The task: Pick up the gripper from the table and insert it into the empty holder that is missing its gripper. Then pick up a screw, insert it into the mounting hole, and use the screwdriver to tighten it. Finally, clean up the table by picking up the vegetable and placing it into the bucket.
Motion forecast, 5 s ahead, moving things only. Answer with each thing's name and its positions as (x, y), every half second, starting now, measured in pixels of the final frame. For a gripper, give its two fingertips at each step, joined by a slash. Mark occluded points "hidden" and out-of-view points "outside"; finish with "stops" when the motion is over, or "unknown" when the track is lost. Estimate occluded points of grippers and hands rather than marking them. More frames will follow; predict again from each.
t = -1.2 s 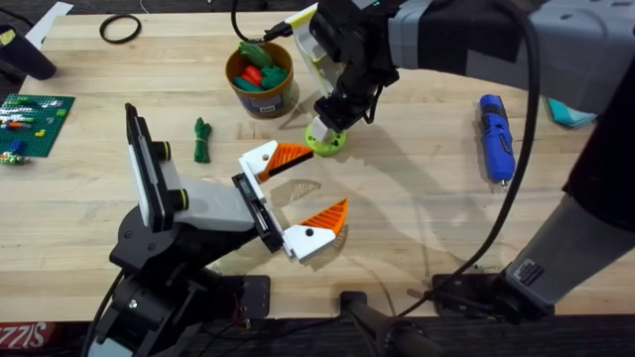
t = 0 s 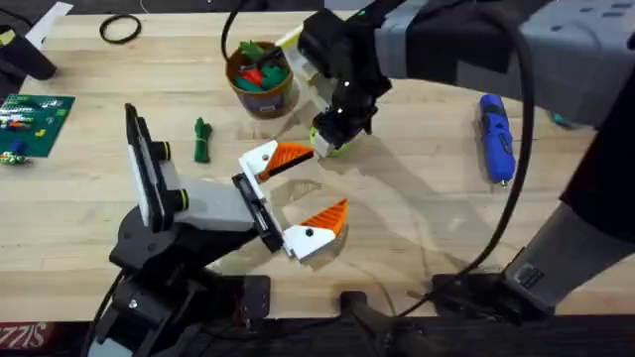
lime green screw holder ring: (330, 140) (335, 140) (340, 140) stops
robot's right gripper: (330, 149)/(339, 141) (332, 152)/(341, 143) (337, 147)/(337, 147) (340, 149)/(340, 149) (334, 124)/(334, 124) (340, 120)/(340, 120) (320, 95)/(320, 95) (264, 147)/(264, 147) (262, 148)/(262, 148) (262, 147)/(262, 147) (266, 140)/(266, 140)

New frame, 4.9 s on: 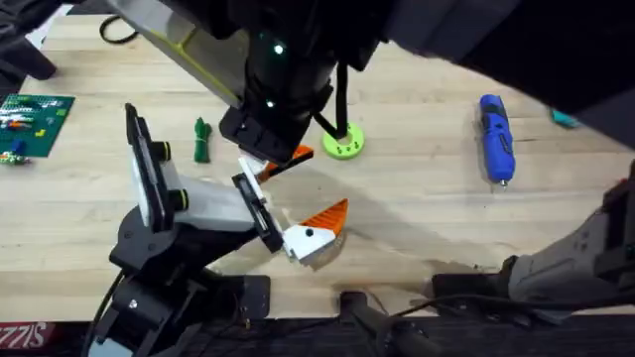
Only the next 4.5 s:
robot's right gripper: (266, 140)/(266, 140) (266, 141)/(266, 141) (266, 142)/(266, 142) (266, 145)/(266, 145) (266, 145)/(266, 145) (263, 137)/(263, 137) (262, 139)/(262, 139) (266, 146)/(266, 146) (265, 146)/(265, 146) (268, 155)/(268, 155)

